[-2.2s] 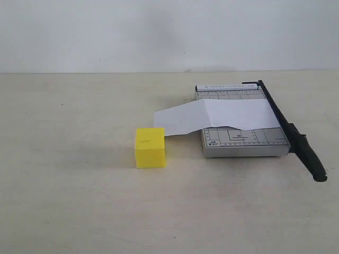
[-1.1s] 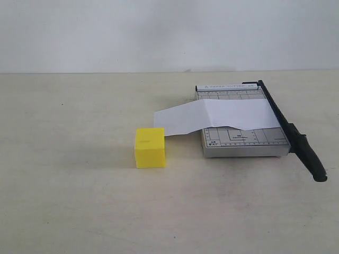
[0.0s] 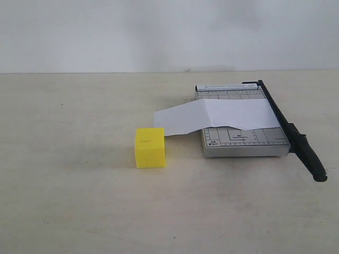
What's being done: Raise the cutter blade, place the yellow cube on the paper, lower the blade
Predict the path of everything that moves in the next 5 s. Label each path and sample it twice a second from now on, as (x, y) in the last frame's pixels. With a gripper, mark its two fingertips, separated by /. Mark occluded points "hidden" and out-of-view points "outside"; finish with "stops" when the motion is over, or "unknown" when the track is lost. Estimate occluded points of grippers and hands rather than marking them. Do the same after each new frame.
black cutter blade with handle: (294, 134) (294, 134) (294, 134) (295, 133) (297, 122) (299, 110) (299, 109) (299, 109) (299, 108) (300, 104) (300, 101)
robot's right gripper: outside outside (299, 148)/(328, 155) (301, 165)/(315, 169) (305, 142)/(319, 145) (305, 120)/(319, 123) (305, 119)/(319, 122) (304, 118)/(318, 121) (303, 117)/(317, 120) (301, 102)/(315, 105) (284, 64)/(310, 69)

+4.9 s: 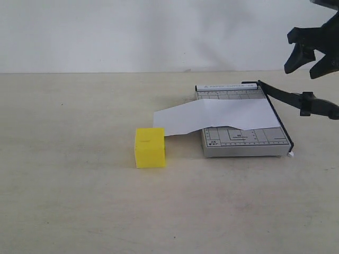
robot's left gripper: outside outside outside (139, 94)/(141, 97) (204, 102)/(205, 105) (213, 106)/(214, 108) (210, 106)/(211, 107) (183, 96)/(184, 97) (197, 102)/(198, 104) (211, 112)/(212, 114) (200, 88)/(201, 90)
robot's right gripper: (284, 67)/(309, 71) outside outside outside outside outside outside outside outside outside outside

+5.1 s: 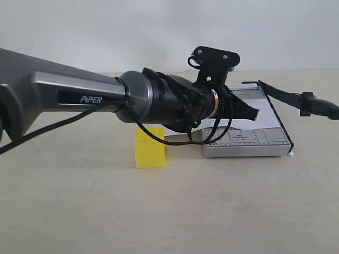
yellow cube: (150, 148) (150, 148) (150, 148) (150, 148) (150, 148) (150, 148) (150, 148) (150, 148) hidden (141, 131) (165, 123)
white paper strip: (217, 116) (220, 118) (229, 120) (236, 120) stops
robot's left gripper: (196, 87)/(197, 89) (200, 105)/(202, 106) (212, 105)/(214, 106) (219, 88)/(220, 90) (180, 82)/(181, 84) (110, 81)/(115, 85) (107, 117)/(148, 149) (128, 114)/(164, 145) (121, 114)/(157, 141) (119, 117)/(142, 134) (156, 85)/(185, 95)

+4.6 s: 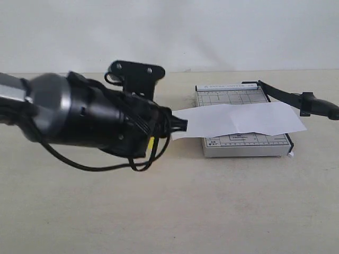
yellow cube: (141, 131) (171, 122) (202, 112) (232, 102) (227, 102) (227, 113) stops
robot's left gripper: (109, 103)/(134, 121) (169, 82)/(197, 92) (188, 72)/(213, 87) (188, 72)/(212, 88) (187, 69)/(208, 88) (190, 80)/(209, 99) (187, 80)/(211, 105) (179, 46)/(208, 73) (179, 9)/(183, 12) outside outside/(1, 26)

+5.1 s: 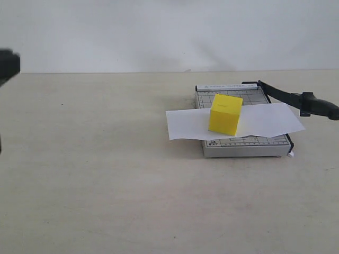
black cutter blade with handle: (300, 101) (300, 101) (300, 101) (300, 102) (297, 119) (295, 129) (294, 133) stops
robot's right gripper: outside outside (314, 95)/outside (315, 104)/(330, 106) (302, 142)/(315, 142) (299, 156)/(311, 156) (298, 159)/(311, 158) (297, 162)/(309, 162) (288, 162)/(310, 163) (292, 152)/(323, 152) outside

